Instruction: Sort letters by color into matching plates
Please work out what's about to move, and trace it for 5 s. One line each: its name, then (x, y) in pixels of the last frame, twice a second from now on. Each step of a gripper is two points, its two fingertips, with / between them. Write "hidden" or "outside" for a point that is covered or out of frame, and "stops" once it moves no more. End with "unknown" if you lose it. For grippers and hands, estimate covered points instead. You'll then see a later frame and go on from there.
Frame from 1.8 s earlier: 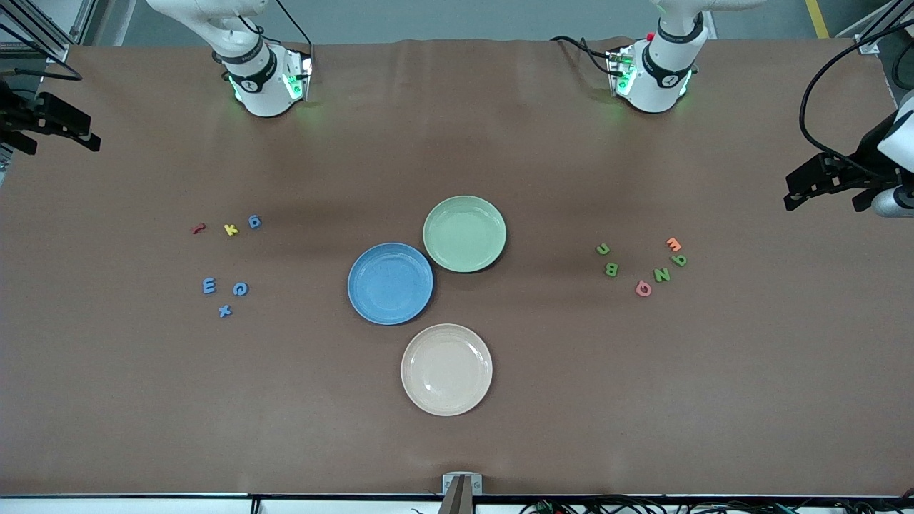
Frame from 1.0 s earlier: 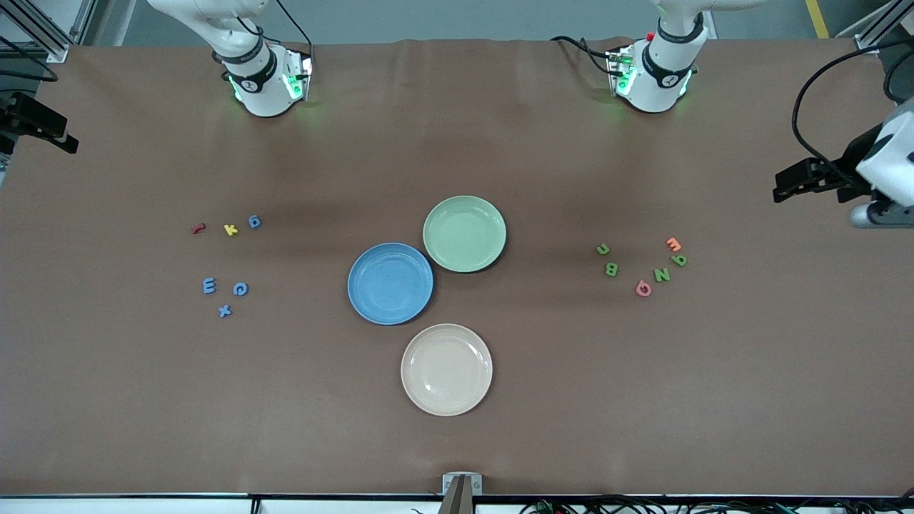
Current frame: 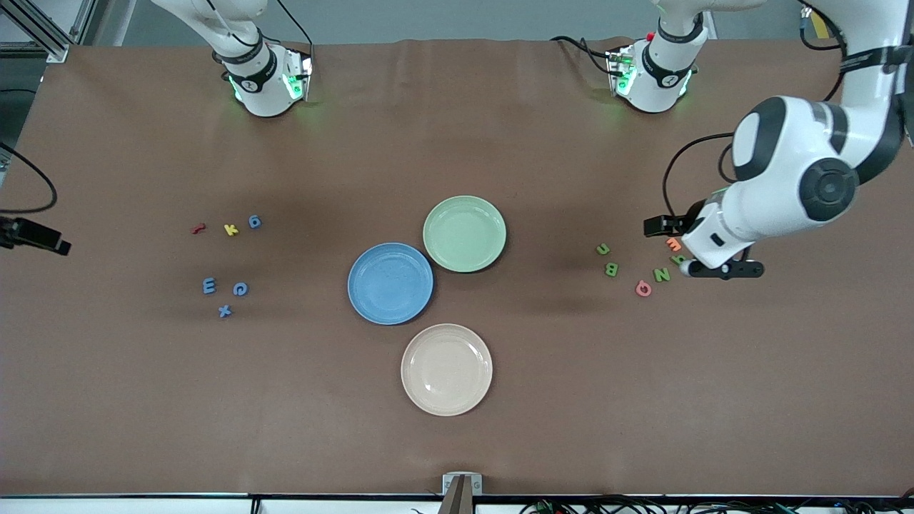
robot's left gripper: (647, 234)/(691, 234) (621, 237)/(661, 237) (609, 245)/(646, 244) (603, 258)/(638, 258) (602, 267)/(633, 266) (606, 271)/(624, 270) (609, 274)/(620, 273) (596, 259)/(608, 257) (536, 226)/(548, 223) (478, 200)/(490, 197) (462, 196)/(472, 192)
robot's right gripper: (21, 245)/(70, 251) (95, 251)/(137, 255) (173, 239)/(211, 242) (215, 232)/(250, 236) (230, 233)/(263, 237) (235, 229)/(267, 233) (244, 225)/(275, 230) (247, 222)/(278, 228) (246, 222)/(276, 228) (237, 223)/(266, 228) (239, 224)/(265, 228)

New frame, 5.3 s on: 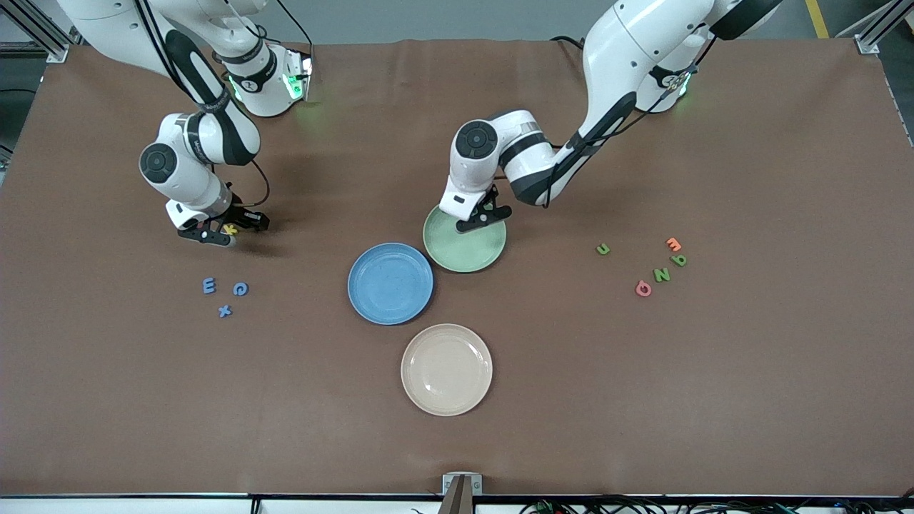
robot's left gripper: (461, 213)/(471, 210) (460, 217)/(470, 213) (459, 217)/(470, 213) (452, 229)/(481, 218) (481, 252)/(515, 237) (535, 265)/(571, 253) (573, 266)/(609, 258) (583, 258)/(618, 253) (582, 251)/(616, 246) (590, 255)/(614, 252) (596, 255)/(606, 254)
robot's right gripper: (247, 226)/(260, 228) (253, 227)/(256, 227) (244, 224)/(264, 228) (243, 214)/(270, 219) (247, 213)/(268, 217) (252, 213)/(266, 216) (252, 214)/(266, 217) (251, 221)/(265, 224) (250, 251)/(266, 254) (312, 285)/(328, 290) (367, 287)/(382, 293)

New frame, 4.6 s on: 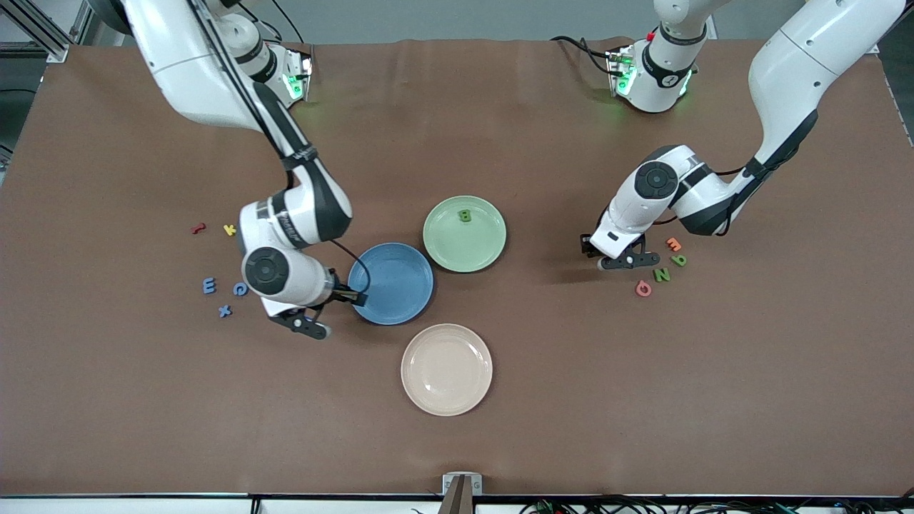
robot's left gripper: (590, 255)/(613, 252) (596, 255)/(606, 254) (594, 255)/(604, 254) (570, 253)/(580, 251) (512, 228)/(522, 224) (490, 208)/(500, 204) (482, 205)/(491, 201) (478, 211)/(487, 207) (476, 219)/(485, 215) (472, 225)/(490, 216) (486, 251)/(517, 234)
robot's right gripper: (333, 288)/(349, 294) (377, 287)/(392, 294) (390, 285)/(404, 293) (389, 279)/(409, 290) (370, 277)/(402, 296) (282, 304)/(320, 317) (202, 330)/(241, 334) (189, 323)/(225, 322) (199, 309)/(234, 308) stops

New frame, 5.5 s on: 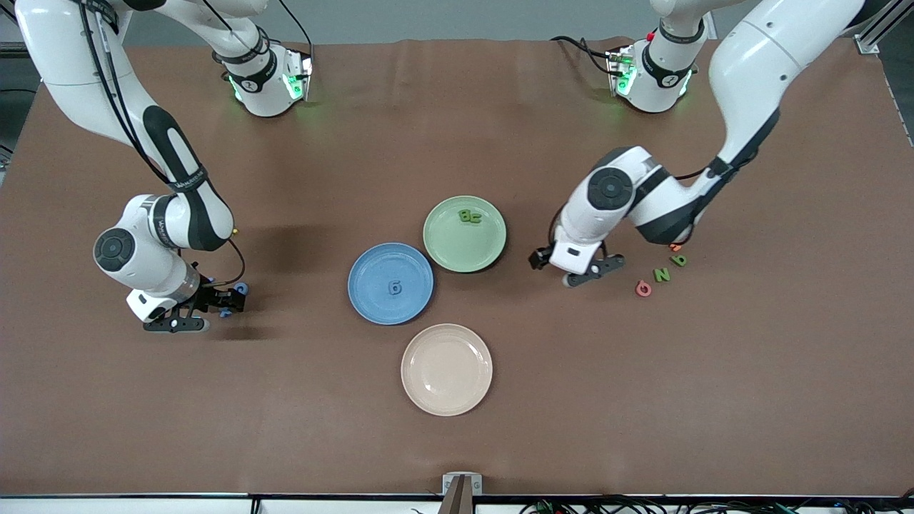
robot's left gripper: (538, 266)/(572, 252) (599, 274)/(636, 264) (645, 280)/(683, 275) (656, 274)/(693, 272) (649, 271)/(682, 270) (652, 273)/(677, 273) (654, 278)/(671, 278) (657, 278)/(669, 278) (642, 269)/(656, 269) (599, 250)/(613, 249) (534, 221)/(548, 218)
robot's right gripper: (207, 309)/(240, 308) (211, 311)/(241, 310) (215, 311)/(239, 311) (219, 313)/(234, 312) (220, 313)/(232, 313) (223, 311)/(235, 311) (317, 294)/(329, 297) (361, 285)/(372, 289) (372, 277)/(382, 281) (371, 274)/(382, 278) (365, 271)/(386, 279)

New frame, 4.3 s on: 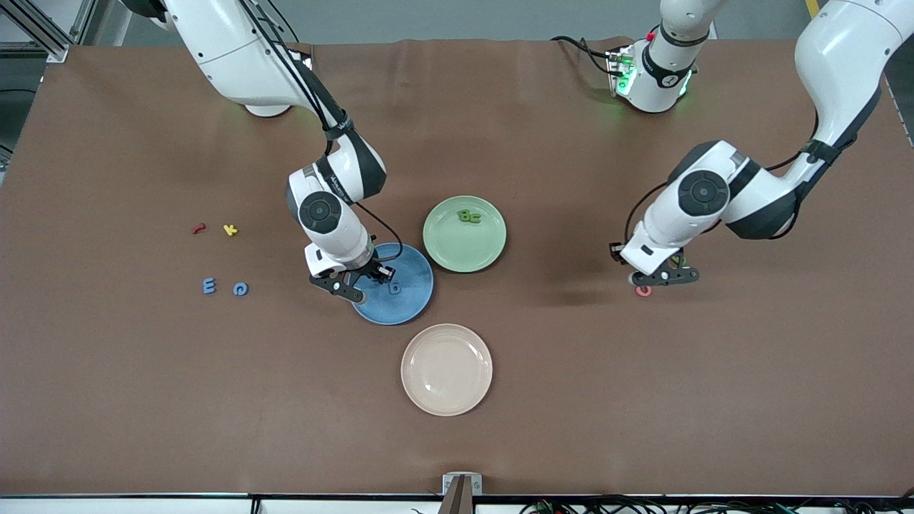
robot's left gripper: (624, 262)/(638, 260) (561, 234)/(575, 232) (514, 212)/(528, 208) (483, 200)/(496, 195) (467, 212)/(480, 207) (453, 218)/(465, 213) (448, 228)/(459, 223) (445, 232)/(458, 226) (437, 239)/(469, 223) (462, 255)/(496, 238) (519, 256)/(556, 244)
robot's right gripper: (372, 275)/(382, 279) (370, 273)/(382, 278) (361, 269)/(393, 282) (351, 272)/(386, 285) (276, 289)/(314, 296) (217, 296)/(254, 297) (208, 293)/(245, 293) (226, 288)/(261, 286) stops

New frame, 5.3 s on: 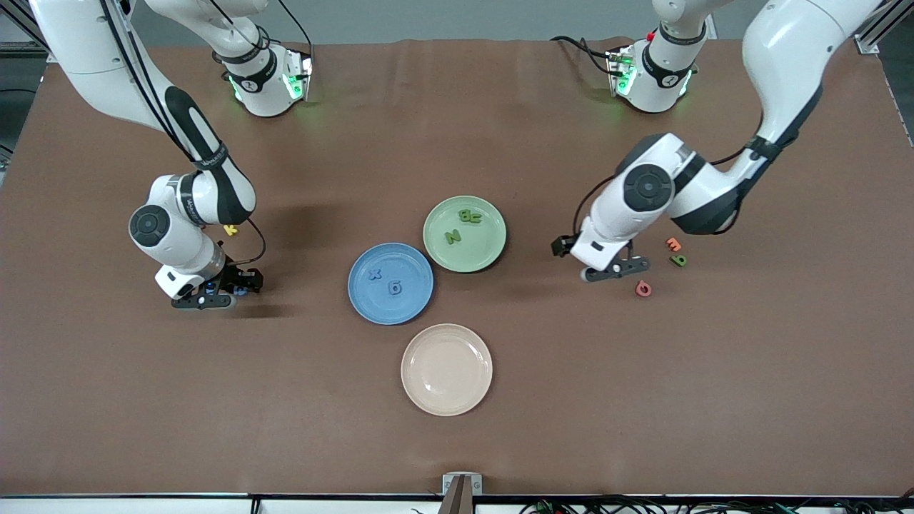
robot's left gripper: (564, 254)/(602, 246) (619, 260)/(657, 255) (656, 265)/(694, 263) (662, 267)/(697, 265) (662, 263)/(696, 262) (665, 263)/(690, 262) (672, 266)/(684, 265) (673, 266)/(684, 265) (665, 272)/(676, 271) (625, 269)/(635, 267) (547, 255)/(557, 251)
robot's right gripper: (233, 290)/(257, 289) (234, 290)/(250, 289) (235, 289)/(248, 289) (246, 288)/(260, 289) (313, 281)/(326, 284) (369, 278)/(381, 284) (406, 274)/(418, 280) (414, 278)/(426, 284) (413, 278)/(429, 287) (402, 275)/(434, 292) (359, 282)/(395, 295)

